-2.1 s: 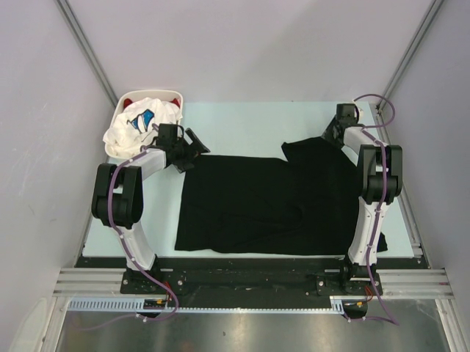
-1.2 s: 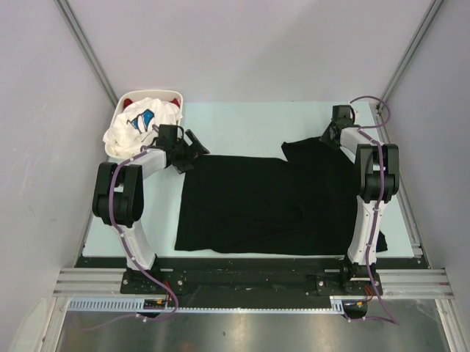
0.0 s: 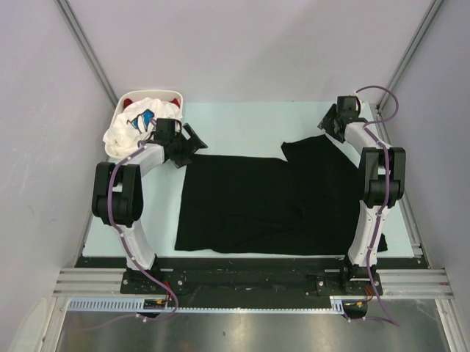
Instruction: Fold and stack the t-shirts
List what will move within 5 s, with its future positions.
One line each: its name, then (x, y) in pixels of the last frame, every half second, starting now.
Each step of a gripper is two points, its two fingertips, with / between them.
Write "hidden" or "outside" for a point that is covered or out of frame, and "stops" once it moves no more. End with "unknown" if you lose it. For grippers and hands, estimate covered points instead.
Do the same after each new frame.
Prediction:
robot's left gripper: (190, 161)/(206, 147) (190, 161)/(206, 147) (190, 161)/(205, 147) (190, 161)/(205, 147) (189, 161)/(205, 147) (185, 162)/(202, 149) (186, 159)/(202, 149) (183, 158)/(198, 151) (185, 157)/(192, 154) stops
robot's right gripper: (322, 128)/(335, 136) (322, 132)/(333, 140) (320, 138)/(330, 145) (324, 141)/(329, 145) (327, 140)/(327, 140) (326, 136)/(326, 136) (326, 133)/(326, 133) (325, 133)/(325, 133) (324, 135)/(324, 135) (323, 136)/(323, 136) (323, 138)/(323, 138)

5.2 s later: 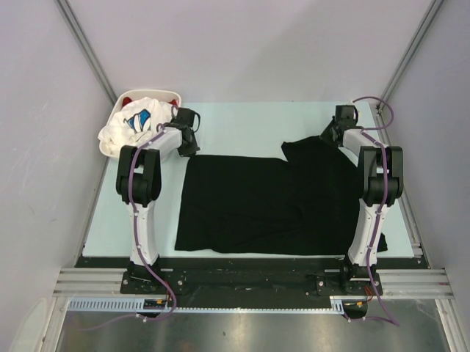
black t-shirt: (279, 201) (281, 200) (282, 207) (283, 217) stops
robot's left gripper: (192, 156)/(192, 156) (189, 160)/(189, 160) (182, 172)/(182, 172) (178, 191)/(178, 191) (177, 194)/(177, 194) (174, 198)/(176, 197) (166, 201)/(188, 194) (181, 193)/(202, 184) (183, 195)/(204, 186) (186, 195)/(199, 189) (194, 193)/(194, 193)
robot's right gripper: (323, 139)/(323, 139) (336, 127)/(336, 127) (359, 151)/(359, 151) (364, 182)/(364, 182) (362, 192)/(362, 192) (366, 218)/(366, 218) (363, 205)/(380, 218) (336, 192)/(352, 204) (335, 190)/(349, 203) (336, 187)/(350, 199) (346, 195)/(346, 195)

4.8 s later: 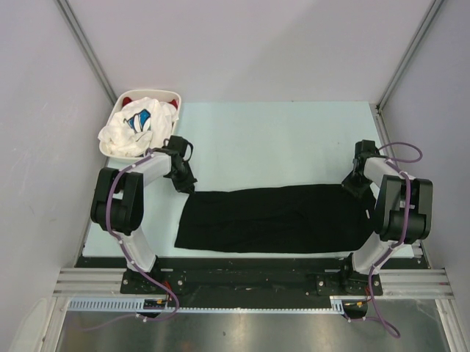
black t-shirt: (283, 219) (282, 215) (279, 182) (277, 170) (276, 169) (276, 169) (276, 169) (276, 169) (272, 166) (269, 156) (267, 153)
robot's left gripper: (194, 193)/(194, 193) (194, 190)/(194, 190) (194, 160)/(194, 160) (181, 149)/(200, 139) (177, 170)/(195, 158) (190, 186)/(204, 179) (191, 190)/(205, 183) (192, 193)/(206, 186) (192, 193)/(206, 186) (192, 194)/(206, 186) (195, 196)/(209, 187)
robot's right gripper: (346, 195)/(347, 196) (344, 189)/(344, 189) (337, 159)/(337, 159) (330, 140)/(345, 153) (334, 131)/(353, 148) (326, 184)/(341, 204) (329, 188)/(341, 209) (333, 174)/(339, 188) (336, 176)/(337, 177) (328, 138)/(328, 138) (316, 119)/(329, 134)

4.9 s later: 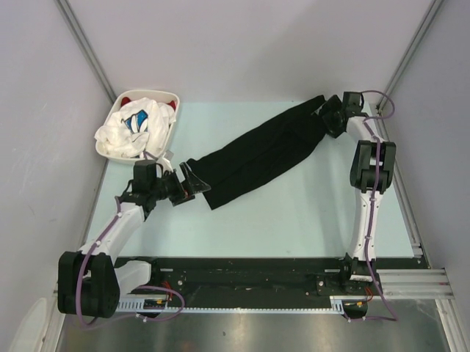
black t-shirt: (267, 153) (267, 153) (267, 153) (267, 153) (267, 153) (267, 153) (272, 166) (278, 182) (279, 186) stops
robot's left gripper: (195, 196)/(209, 187) (191, 195)/(207, 187) (188, 194)/(203, 185) (183, 195)/(199, 186) (183, 197)/(199, 188) (182, 200)/(199, 191) (183, 199)/(199, 190) (186, 203)/(200, 194) (200, 187)/(216, 179) (228, 159)/(245, 151) (238, 154)/(254, 147)
robot's right gripper: (314, 115)/(326, 131) (300, 136)/(317, 152) (234, 190)/(254, 200) (220, 192)/(237, 203) (221, 193)/(228, 198) (228, 199)/(228, 199) (246, 236)/(246, 236) (283, 251)/(290, 252) (282, 190)/(307, 200) (326, 166)/(342, 184) (326, 147)/(338, 165)

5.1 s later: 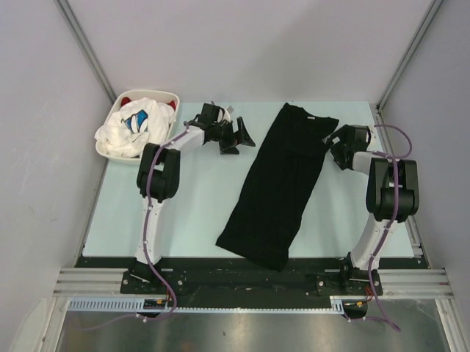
black t-shirt: (279, 186) (278, 186) (271, 183) (270, 180) stops
robot's left gripper: (240, 153)/(255, 145) (242, 154)/(256, 146) (234, 157)/(248, 148) (230, 158)/(244, 149) (228, 162)/(242, 152) (220, 191)/(237, 184) (221, 234)/(239, 232) (229, 237)/(242, 235) (236, 243)/(236, 243) (234, 243)/(234, 243) (232, 244)/(232, 244)
robot's right gripper: (324, 141)/(335, 159) (311, 142)/(312, 144) (287, 132)/(287, 132) (292, 132)/(292, 132) (300, 120)/(317, 131) (296, 152)/(318, 161) (280, 220)/(305, 227) (283, 228)/(307, 236) (284, 233)/(307, 242) (285, 243)/(299, 250) (287, 251)/(293, 254)

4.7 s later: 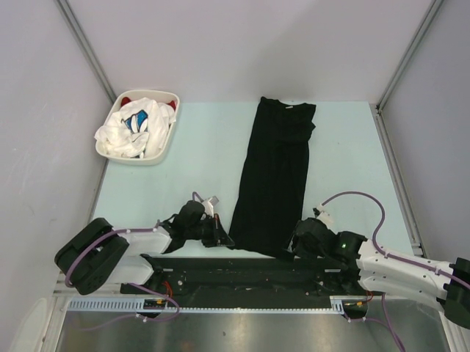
black t-shirt: (273, 178) (272, 179) (271, 180) (272, 174) (274, 168) (275, 161) (275, 158) stops
robot's left gripper: (233, 243)/(233, 243) (231, 244)/(231, 244) (230, 248)/(230, 248) (232, 252)/(232, 252) (241, 221)/(241, 221) (251, 182)/(251, 182) (255, 171)/(255, 171) (249, 155)/(249, 155) (241, 140)/(255, 132) (227, 179)/(243, 173) (230, 198)/(246, 192)
robot's right gripper: (284, 247)/(296, 253) (289, 251)/(291, 252) (293, 250)/(293, 250) (298, 251)/(298, 251) (297, 218)/(297, 218) (305, 188)/(305, 188) (309, 174)/(309, 174) (303, 162)/(303, 162) (304, 144)/(320, 160) (301, 157)/(321, 170) (298, 184)/(318, 195)

